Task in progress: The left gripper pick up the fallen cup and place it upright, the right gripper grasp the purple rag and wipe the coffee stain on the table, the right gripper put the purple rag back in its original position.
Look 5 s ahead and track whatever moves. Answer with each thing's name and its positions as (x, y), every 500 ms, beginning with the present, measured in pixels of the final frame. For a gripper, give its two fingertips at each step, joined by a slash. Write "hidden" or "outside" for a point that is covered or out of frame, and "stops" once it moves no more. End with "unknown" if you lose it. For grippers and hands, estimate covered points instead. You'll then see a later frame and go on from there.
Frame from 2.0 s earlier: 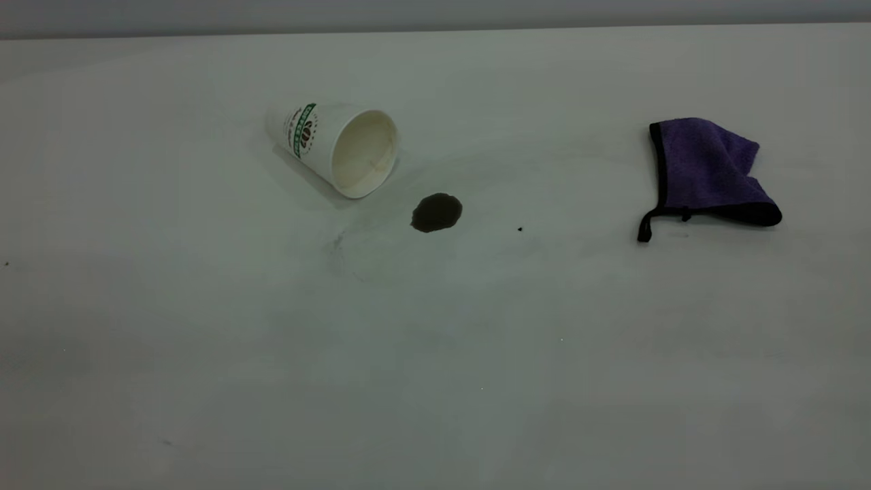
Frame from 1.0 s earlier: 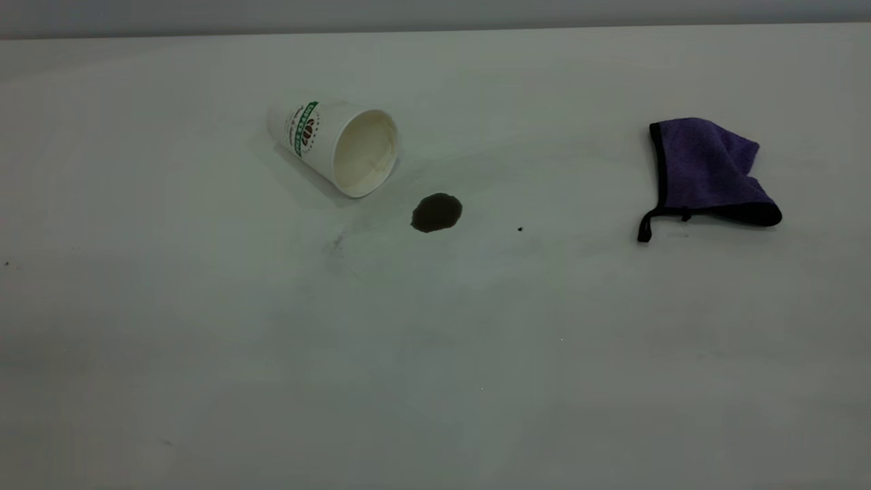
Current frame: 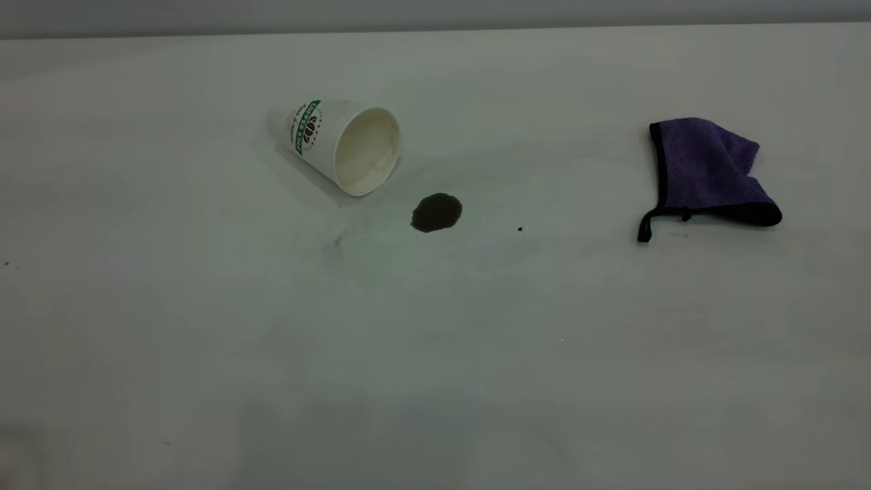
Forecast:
white paper cup: (338, 144) (335, 146) (335, 146) (333, 147) (331, 101) (313, 36) (276, 55) (286, 111) (283, 126) stops
robot's left gripper: outside outside (245, 4)/(308, 68) (320, 69)/(364, 126) (319, 82)/(327, 100) outside (214, 5)/(216, 5) (245, 86)/(251, 86) (195, 16)/(257, 20) outside outside

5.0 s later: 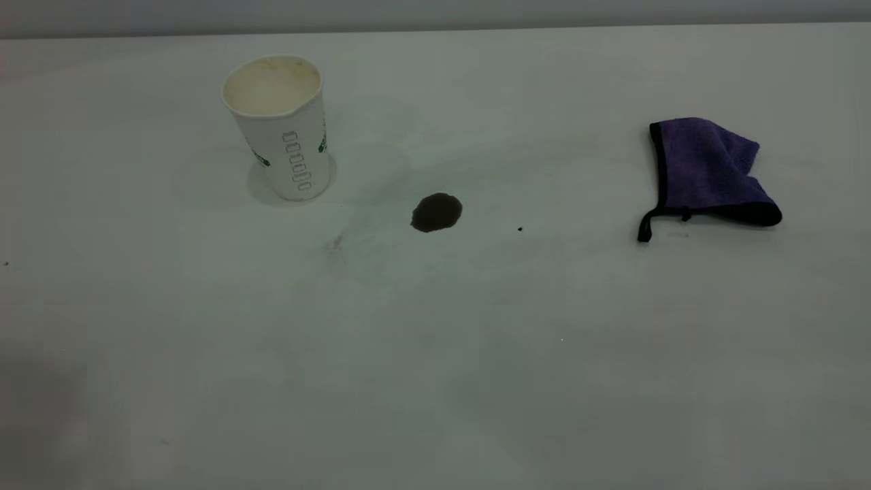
purple rag with black trim: (709, 174) (709, 174) (709, 174) (709, 174) (709, 174) (709, 174) (709, 174) (709, 174) (709, 174) (698, 175) (645, 171)
robot's right gripper: outside outside outside outside outside outside outside (791, 80)/outside (703, 143)/(769, 129) (695, 166)/(745, 155) (643, 157)/(648, 156)

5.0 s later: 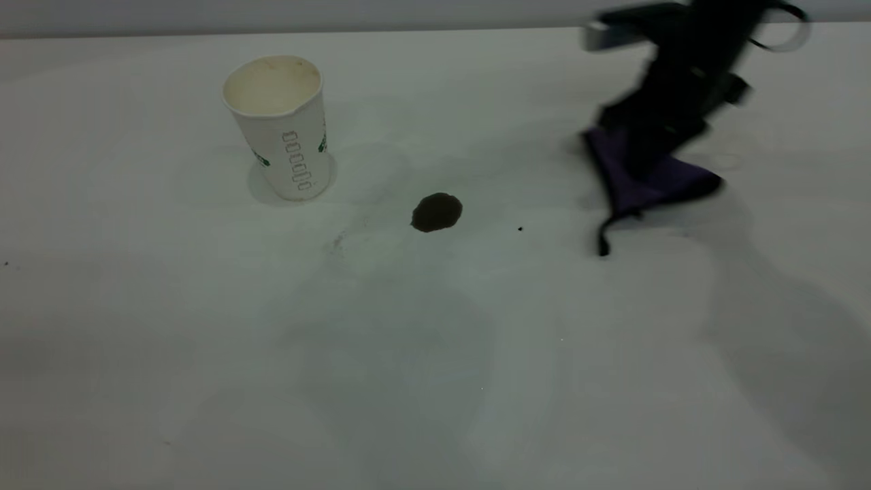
purple rag with black trim: (645, 171) (467, 160) (388, 246) (454, 220) (590, 174) (707, 172) stops
robot's right gripper: (643, 157)/(648, 156) (453, 138)/(458, 136) (370, 221)/(376, 218) (417, 208)/(422, 206) (633, 162)/(639, 161) (711, 84)/(778, 81) outside outside outside outside outside

